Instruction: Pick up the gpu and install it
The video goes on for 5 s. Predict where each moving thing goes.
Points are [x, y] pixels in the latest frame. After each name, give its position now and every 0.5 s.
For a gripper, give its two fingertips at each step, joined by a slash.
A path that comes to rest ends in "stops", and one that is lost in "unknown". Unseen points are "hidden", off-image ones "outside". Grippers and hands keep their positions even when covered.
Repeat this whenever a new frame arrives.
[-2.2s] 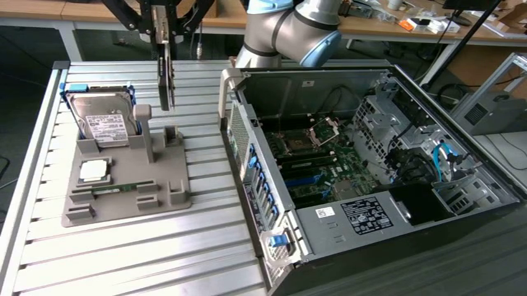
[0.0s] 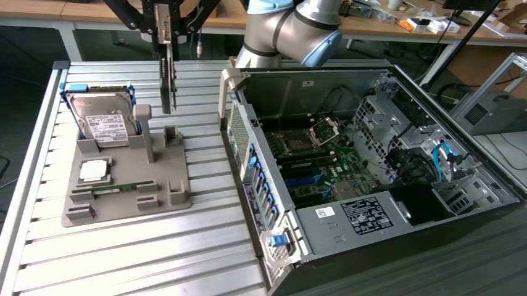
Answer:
graphics card with black fan: [166, 72] [178, 75] [187, 76] [193, 77] [194, 77] [196, 78] [202, 78] [204, 79] [207, 79] [210, 79] [212, 79]
gripper: [174, 56]/[161, 55] [183, 59]/[169, 58] [193, 60]/[180, 59] [197, 61]/[184, 60] [197, 61]/[184, 60] [200, 62]/[187, 60] [204, 62]/[191, 61] [207, 63]/[195, 61] [210, 63]/[197, 62] [213, 64]/[201, 63] [215, 64]/[203, 63]

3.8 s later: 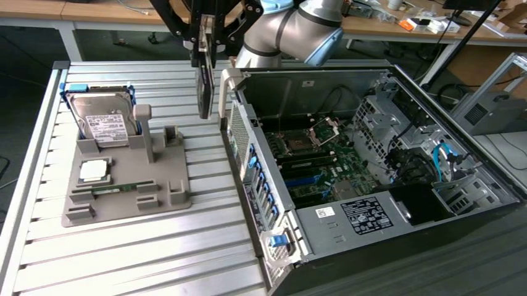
graphics card with black fan: [206, 79] [208, 79] [211, 79] [214, 79] [217, 80] [221, 80] [224, 80] [227, 80] [229, 80] [233, 80] [238, 81]
gripper: [209, 63]/[197, 62] [211, 63]/[199, 62] [214, 64]/[202, 63] [217, 64]/[205, 63] [220, 65]/[208, 64] [223, 65]/[211, 64] [227, 66]/[215, 65] [230, 66]/[218, 65] [233, 66]/[221, 65] [237, 67]/[225, 66] [240, 67]/[229, 66]

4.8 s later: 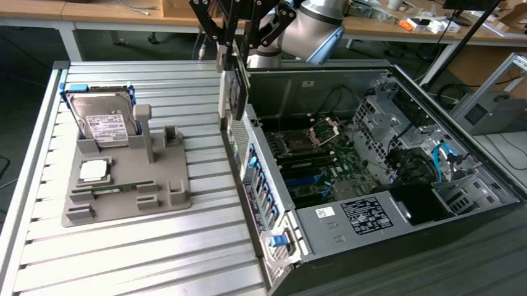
graphics card with black fan: [236, 81] [241, 81] [245, 81] [249, 81] [253, 81] [256, 81] [260, 81] [265, 81] [271, 81] [275, 81] [279, 81]
gripper: [239, 67]/[227, 66] [243, 67]/[232, 66] [248, 67]/[236, 66] [251, 67]/[240, 66] [255, 67]/[244, 67] [259, 67]/[247, 67] [262, 68]/[251, 67] [267, 68]/[256, 67] [273, 69]/[262, 68] [278, 69]/[267, 68] [282, 70]/[271, 69]

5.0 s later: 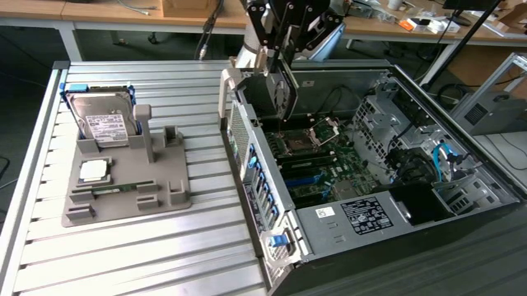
graphics card with black fan: [279, 81] [284, 81] [290, 82] [295, 82] [301, 83] [307, 83] [313, 84] [318, 85] [324, 86] [330, 87] [334, 88]
gripper: [282, 70]/[271, 69] [286, 70]/[276, 69] [292, 70]/[282, 70] [297, 71]/[287, 70] [302, 71]/[292, 71] [308, 73]/[299, 72] [316, 75]/[306, 74] [322, 76]/[313, 75] [328, 77]/[319, 76] [331, 78]/[322, 78] [337, 80]/[328, 79]

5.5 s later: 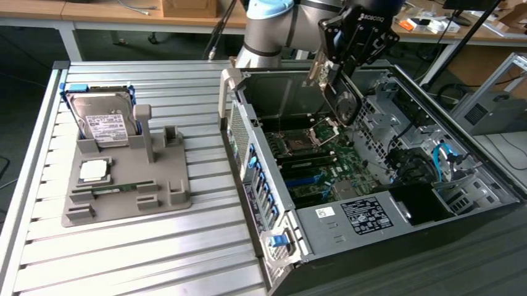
graphics card with black fan: [337, 90] [339, 91] [342, 93] [344, 95] [348, 96] [352, 97] [355, 99] [360, 105] stops
gripper: [341, 81]/[332, 80] [343, 83]/[334, 82] [345, 85]/[337, 84] [348, 86]/[339, 86] [351, 88]/[343, 87] [356, 90]/[347, 89] [359, 91]/[350, 91] [364, 98]/[356, 98] stops

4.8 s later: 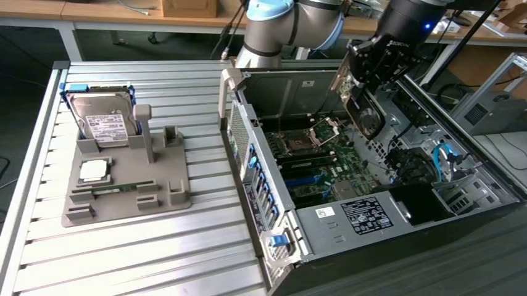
graphics card with black fan: [359, 105] [362, 105] [362, 107] [361, 109] [361, 111] [361, 113] stops
gripper: [364, 97]/[356, 96] [366, 97]/[359, 97] [367, 100]/[360, 100] [366, 103]/[359, 103] [365, 105]/[358, 105] [364, 106]/[357, 107] [365, 107]/[358, 107] [365, 107]/[358, 107] [365, 107]/[358, 107] [367, 110]/[360, 110] [368, 111]/[360, 111]

